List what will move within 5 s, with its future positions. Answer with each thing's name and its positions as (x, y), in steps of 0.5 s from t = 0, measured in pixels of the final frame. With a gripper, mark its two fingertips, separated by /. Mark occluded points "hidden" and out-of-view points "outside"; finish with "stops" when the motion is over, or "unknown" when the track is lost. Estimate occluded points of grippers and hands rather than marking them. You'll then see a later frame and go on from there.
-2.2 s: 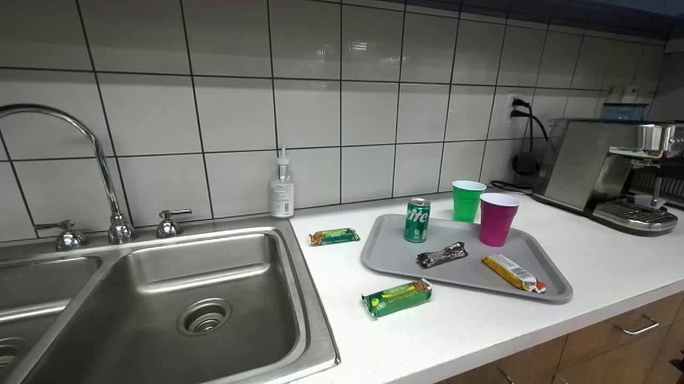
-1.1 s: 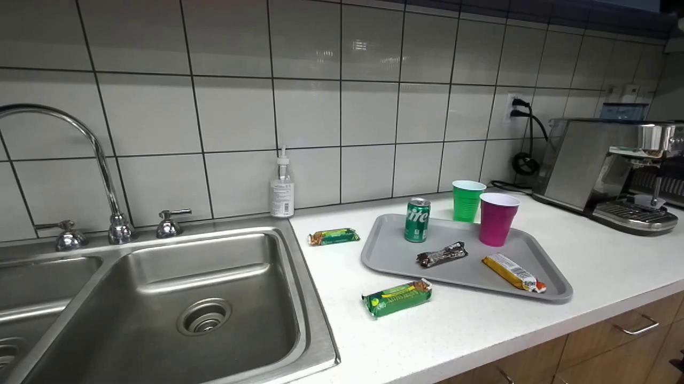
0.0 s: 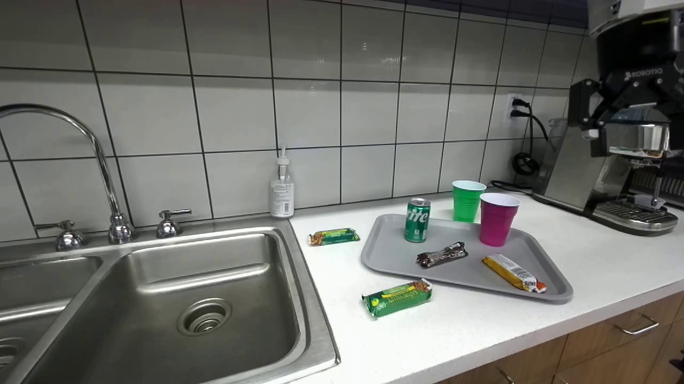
gripper: (675, 149)/(604, 156) (645, 179)/(584, 189) (619, 198)/(565, 209) (588, 221)/(541, 231) (553, 245)/(513, 255) (527, 253)/(494, 263) (520, 262)/(489, 272) stops

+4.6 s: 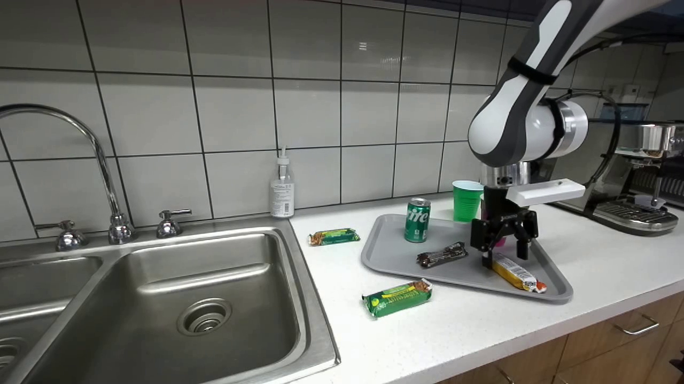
yellow snack bar: (514, 273) (514, 273) (514, 273) (515, 272) (519, 270) (522, 268) (535, 264) (556, 258) (574, 253) (578, 253) (582, 254)
gripper: (520, 258)/(490, 268) (518, 263)/(490, 273) (518, 263)/(490, 273) (519, 264)/(494, 273) (511, 269)/(499, 274) (514, 268)/(502, 272) (528, 255)/(515, 259) (552, 252)/(537, 255) (576, 250)/(559, 252) (588, 250)/(569, 251) (590, 253)/(571, 253)

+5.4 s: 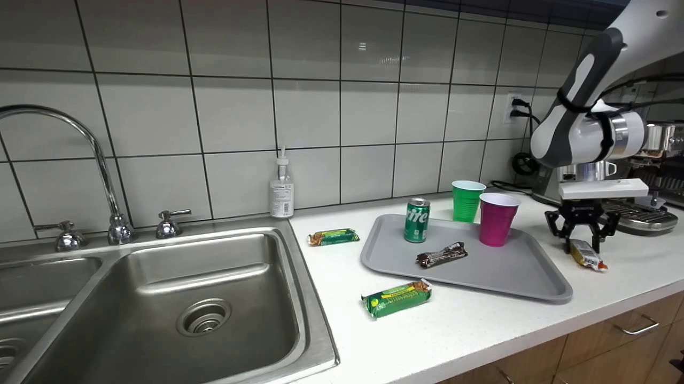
gripper: (595, 252)/(570, 252) (606, 241)/(563, 242) (602, 223)/(560, 223) (574, 205)/(535, 203) (551, 195)/(514, 191) (534, 198)/(499, 194) (533, 202)/(497, 198) (533, 202)/(497, 198) (532, 209)/(496, 205) (526, 216)/(498, 213) (514, 218)/(506, 217)

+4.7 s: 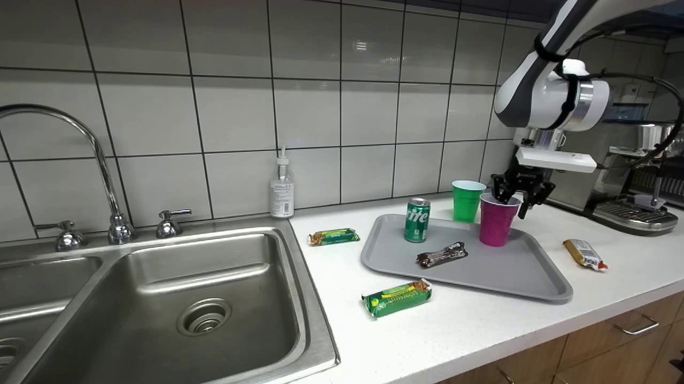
pink plastic cup: (497, 219) (495, 219) (495, 215) (504, 204) (515, 198) (516, 200) (521, 201) (522, 203) stops
gripper: (521, 217)/(502, 216) (510, 218)/(509, 218) (509, 214)/(508, 214) (518, 203)/(518, 203) (530, 198)/(529, 198) (531, 201)/(530, 201) (537, 201)/(536, 201) (537, 204)/(536, 204) (539, 207)/(537, 207) (542, 208)/(525, 204) (552, 199)/(517, 192)

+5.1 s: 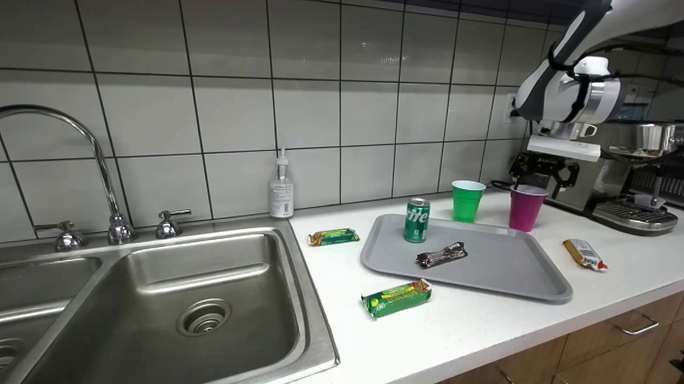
gripper: (553, 197)/(518, 190) (556, 190)/(520, 183) (561, 185)/(524, 178) (559, 182)/(522, 175) (547, 184)/(510, 177) (530, 190)/(493, 184) (518, 199)/(481, 194) (517, 202)/(480, 197) (517, 212)/(478, 207) (510, 225)/(469, 219) (499, 235)/(457, 227)

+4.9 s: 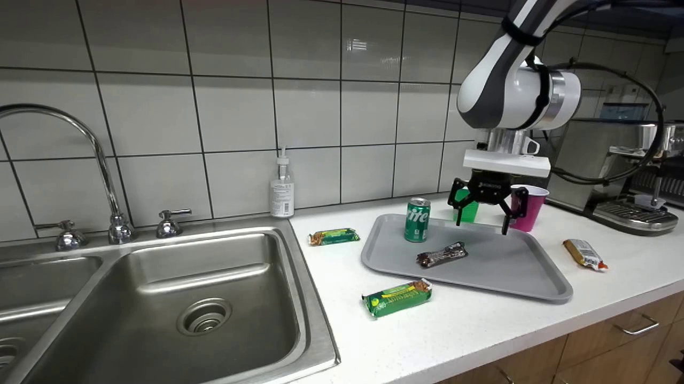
dark brown candy bar: (442, 255) (442, 255) (442, 255) (442, 255) (442, 255) (450, 258) (453, 257) (453, 241) (439, 240) (424, 239) (413, 239)
gripper: (502, 233)/(460, 226) (492, 240)/(450, 232) (482, 244)/(441, 236) (478, 253)/(438, 245) (477, 258)/(437, 251) (464, 259)/(447, 255) (460, 256)/(452, 254) (460, 241)/(454, 240) (449, 232)/(442, 231) (431, 235)/(424, 234) (415, 235)/(408, 235)

